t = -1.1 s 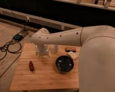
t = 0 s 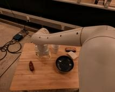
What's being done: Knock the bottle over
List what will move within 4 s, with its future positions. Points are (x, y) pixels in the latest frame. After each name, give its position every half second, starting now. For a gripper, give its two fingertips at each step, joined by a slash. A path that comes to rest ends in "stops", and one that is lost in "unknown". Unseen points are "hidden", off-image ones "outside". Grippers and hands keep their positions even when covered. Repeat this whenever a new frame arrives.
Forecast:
clear plastic bottle with white label: (38, 52) (38, 52) (38, 52) (38, 52) (38, 52) (38, 52) (40, 52) (42, 52) (45, 53)
robot's right gripper: (40, 60)/(51, 59) (40, 60)/(51, 59) (40, 60)/(51, 59) (38, 58)/(49, 57) (35, 53)/(46, 52) (31, 50)/(42, 49) (32, 48)/(42, 47) (36, 49)/(45, 48) (42, 50)/(52, 49)

